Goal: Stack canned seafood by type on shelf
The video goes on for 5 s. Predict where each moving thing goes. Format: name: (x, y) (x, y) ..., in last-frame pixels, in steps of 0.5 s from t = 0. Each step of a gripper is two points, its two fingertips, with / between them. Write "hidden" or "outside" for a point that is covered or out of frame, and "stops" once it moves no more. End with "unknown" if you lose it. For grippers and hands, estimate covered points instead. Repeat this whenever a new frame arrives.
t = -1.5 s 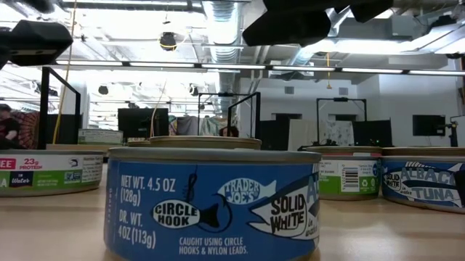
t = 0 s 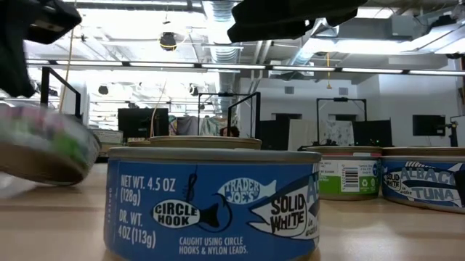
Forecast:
green and white tuna can: (42, 145) (42, 158) (43, 170) (43, 173) (43, 173) (58, 172) (62, 165) (55, 154) (49, 143) (47, 141) (61, 113)
robot's left gripper: (28, 91)/(28, 91) (40, 99)/(40, 99) (31, 144)/(24, 145) (33, 97)/(23, 90) (20, 147)/outside (20, 171)/(18, 172) outside outside outside (85, 99)/outside (60, 126)/(3, 123)
robot's right gripper: (236, 20)/(229, 37) (233, 23)/(226, 40) (237, 13)/(228, 34) (248, 2)/(234, 28) (239, 13)/(230, 35) (239, 14)/(230, 37) (240, 16)/(231, 38) (243, 21)/(234, 44) (248, 31)/(239, 53) (304, 43)/(282, 63) (303, 56)/(283, 72)

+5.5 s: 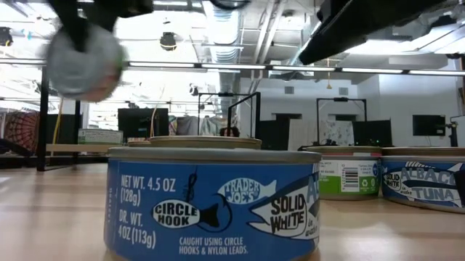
green and white tuna can: (86, 62) (111, 71) (121, 85) (119, 98) (110, 113) (105, 108) (99, 111) (93, 109) (92, 114) (93, 121) (93, 121)
robot's left gripper: (98, 57)/(80, 51) (121, 72)/(116, 66) (122, 83)/(122, 78) (122, 98)/(122, 90) (112, 111)/(112, 103) (107, 106)/(107, 99) (101, 110)/(100, 103) (95, 108)/(95, 99) (93, 120)/(94, 106) (114, 114)/(115, 101) (168, 71)/(163, 60)
robot's right gripper: (318, 46)/(297, 63) (301, 76)/(285, 90) (302, 73)/(285, 88) (303, 65)/(283, 80) (305, 24)/(287, 44) (288, 34)/(275, 51) (287, 30)/(274, 48) (286, 30)/(273, 47) (285, 28)/(272, 45) (284, 25)/(271, 43) (301, 27)/(290, 45)

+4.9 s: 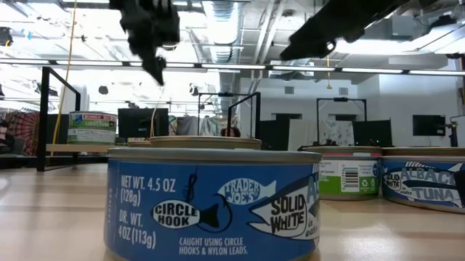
green and white tuna can: (339, 178) (339, 178) (339, 178) (339, 178) (339, 178) (339, 178) (339, 178) (340, 178) (345, 180) (351, 183) (339, 183)
blue albacore tuna can: (434, 183) (434, 183) (434, 183) (434, 183) (434, 183) (434, 183) (434, 183) (435, 183) (441, 183) (449, 183) (446, 183)
robot's left gripper: (161, 83)/(156, 72) (169, 42)/(161, 31) (165, 33)/(159, 18) (181, 60)/(174, 44) (166, 56)/(157, 39) (153, 53)/(140, 31) (132, 43)/(109, 16) (129, 36)/(106, 6) (124, 47)/(102, 22) (121, 48)/(98, 23) (121, 52)/(98, 28)
robot's right gripper: (292, 40)/(282, 56) (300, 16)/(288, 37) (320, 62)/(309, 77) (335, 111)/(330, 118) (304, 91)/(295, 101) (363, 110)/(326, 106) (353, 168)/(315, 134) (353, 172)/(339, 158) (381, 182)/(366, 170) (400, 176)/(385, 164) (370, 156)/(370, 155)

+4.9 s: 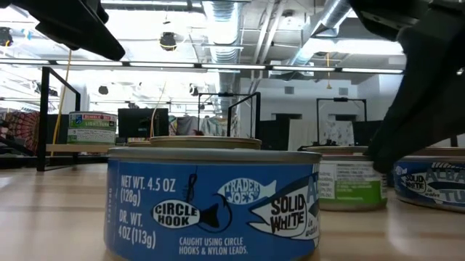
green and white tuna can: (340, 183) (336, 183) (334, 182) (333, 182) (323, 181) (321, 181) (321, 181) (319, 180) (319, 180) (362, 146) (364, 143)
blue albacore tuna can: (446, 183) (446, 183) (446, 183) (446, 183) (446, 183) (446, 183) (446, 183) (446, 183) (446, 183) (464, 182) (464, 182)
robot's left gripper: (121, 51)/(98, 27) (115, 47)/(86, 20) (105, 48)/(70, 17) (100, 49)/(62, 17) (96, 49)/(55, 15) (94, 49)/(53, 14) (88, 50)/(44, 14) (83, 51)/(33, 12) (70, 52)/(13, 8) (95, 43)/outside (156, 7)/outside
robot's right gripper: (376, 163)/(374, 162) (346, 137)/(346, 136) (386, 138)/(356, 128) (372, 150)/(348, 137) (364, 150)/(345, 138) (368, 155)/(357, 147) (348, 138)/(342, 134) (361, 166)/(353, 160) (371, 172)/(362, 165) (394, 182)/(382, 173) (376, 176)/(366, 168)

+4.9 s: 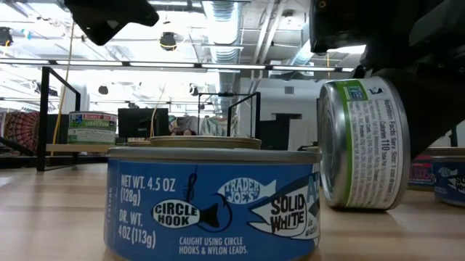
green and white tuna can: (365, 144) (361, 143) (353, 144) (356, 144) (358, 144) (361, 144) (336, 112) (305, 73) (270, 47) (234, 33) (225, 8)
robot's left gripper: (157, 14)/outside (168, 16)/outside (178, 23)/outside (167, 17)/outside outside outside outside outside (200, 33)/outside (210, 30)/outside (216, 7)/outside
robot's right gripper: (380, 177)/(369, 169) (369, 161)/(360, 154) (397, 56)/(365, 64) (412, 42)/(318, 50) (410, 79)/(296, 72) (400, 113)/(307, 101) (389, 117)/(338, 111) (357, 98)/(321, 94) (279, 28)/(267, 34) (239, 24)/(237, 30) outside

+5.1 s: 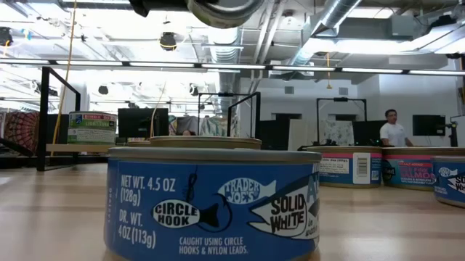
green and white tuna can: (225, 2) (191, 30) (158, 58) (139, 74) (129, 81) (116, 84) (103, 87) (93, 91) (97, 94) (101, 96) (96, 96)
robot's left gripper: (218, 1)/outside (171, 17)/(169, 2) (144, 63)/(147, 54) (127, 83)/(132, 73) (117, 86)/(119, 78) (108, 96)/(107, 88) (94, 91)/(91, 81) (80, 95)/(77, 86) (84, 98)/(83, 90) (87, 99)/(88, 89) (83, 101)/(84, 88)
robot's right gripper: outside outside outside/(252, 27) outside/(259, 28) outside/(255, 32) (282, 25)/(266, 55) (276, 15)/(267, 42) (262, 23)/(256, 49) (263, 24)/(256, 49) (262, 21)/(256, 47) (261, 20)/(255, 46)

